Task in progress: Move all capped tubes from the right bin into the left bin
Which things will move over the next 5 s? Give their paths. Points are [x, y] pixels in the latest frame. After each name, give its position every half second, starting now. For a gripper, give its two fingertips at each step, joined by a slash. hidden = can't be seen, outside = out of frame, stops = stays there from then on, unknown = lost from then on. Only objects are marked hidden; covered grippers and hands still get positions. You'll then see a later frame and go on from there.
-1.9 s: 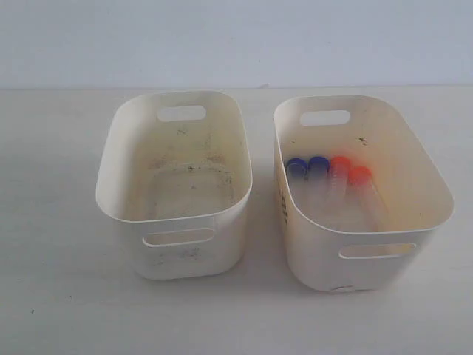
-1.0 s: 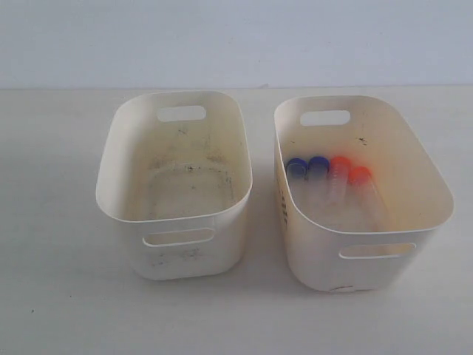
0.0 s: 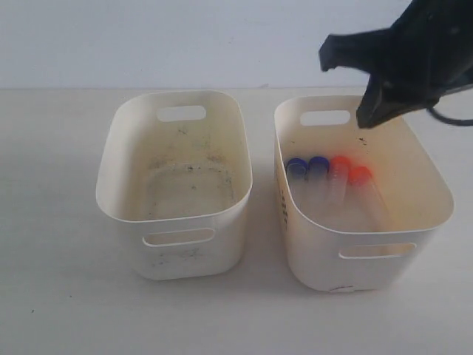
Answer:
robot's right gripper: [361, 118]/[362, 118] [335, 164]/[336, 165] [327, 170]/[338, 171] [319, 155]/[334, 157] [327, 172]/[339, 172] [331, 175]/[344, 176] [319, 190]/[357, 190] [316, 196]/[353, 197] [315, 196]/[352, 195] [334, 190]/[352, 190] [332, 194]/[363, 194]

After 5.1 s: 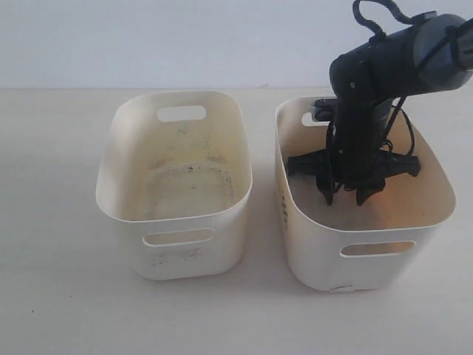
orange-capped clear tube: [338, 183] [338, 183] [338, 183] [339, 183] [349, 171] [360, 116] [295, 77] [200, 103] [191, 175] [203, 193] [211, 192]
blue-capped clear tube: [317, 183] [317, 183] [317, 183] [317, 183] [319, 184] [328, 185] [325, 185] [321, 185] [328, 185] stops
robot's right gripper: [333, 200]/[364, 200] [332, 205]/[363, 205] [331, 203]/[361, 203] [332, 207]/[362, 207] [340, 204]/[363, 203] [362, 133]/[389, 132] [298, 102]/[325, 102] [164, 126]/[192, 125] [153, 157]/[206, 151] [272, 89]/[273, 88] [320, 144]/[321, 144]

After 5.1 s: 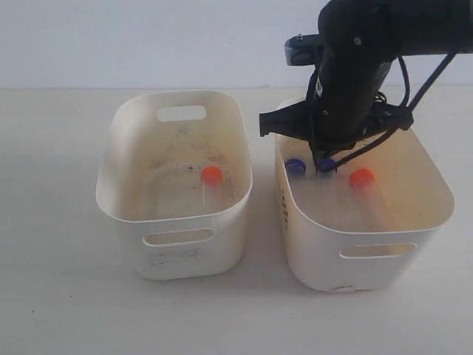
blue-capped clear tube: [327, 185] [327, 185] [330, 185] [332, 185] [332, 185] [332, 185] [332, 185] [332, 185] [337, 171] [339, 122] [258, 134]
robot's right gripper: [320, 152]/[320, 152] [332, 167]/[333, 167] [330, 162]/[331, 162] [335, 162]/[336, 162] [334, 178]/[335, 178] [327, 176]/[340, 176] [314, 190]/[354, 187] [313, 203]/[352, 201] [325, 202]/[347, 200] [324, 123]/[349, 120] [201, 121]/[227, 117]

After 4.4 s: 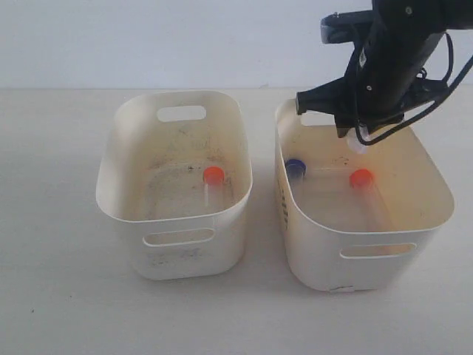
orange-capped clear tube: [215, 192] [215, 192] [215, 192] [228, 192] stops
blue-capped clear tube: [355, 119] [274, 132] [194, 144] [147, 212] stops
robot's right gripper: [340, 131]/[365, 129] [225, 121]/[251, 117] [177, 160]/[212, 153] [198, 146]/[204, 144] [309, 101]/[309, 100] [322, 157]/[323, 157] [313, 180]/[314, 180] [315, 195]/[316, 195] [289, 188]/[333, 193] [285, 188]/[332, 194] [288, 199]/[332, 202]

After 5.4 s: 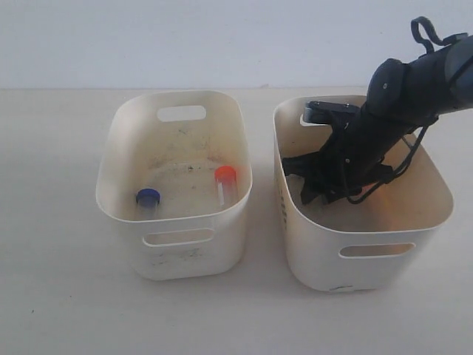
blue-capped clear tube: [314, 186] [324, 162] [328, 100] [226, 79] [184, 134] [195, 191] [194, 206] [191, 206] stops
robot's right gripper: [303, 201]/[323, 201] [306, 178]/[326, 178] [309, 103]/[332, 106] [205, 89]/[232, 93] [159, 140]/[193, 141] [151, 139]/[200, 143] [215, 104]/[262, 102] [281, 121]/[281, 121] [343, 111]/[344, 111] [356, 168]/[357, 168] [354, 179]/[355, 179]

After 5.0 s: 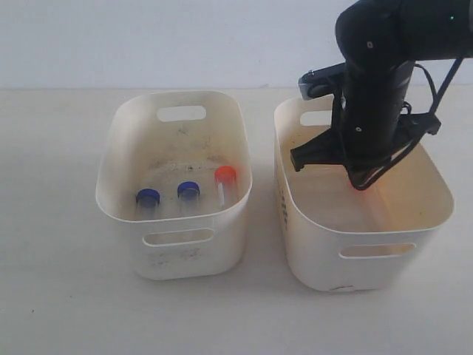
robot's right gripper: [354, 179]/[355, 179] [365, 203]/[366, 203] [350, 210]/[388, 197] [352, 200]/[393, 189] [333, 201]/[373, 188] [336, 198]/[376, 185] [338, 210]/[381, 193] [340, 229]/[391, 207] [342, 231]/[383, 215] [350, 222]/[351, 222] [341, 210]/[377, 198]

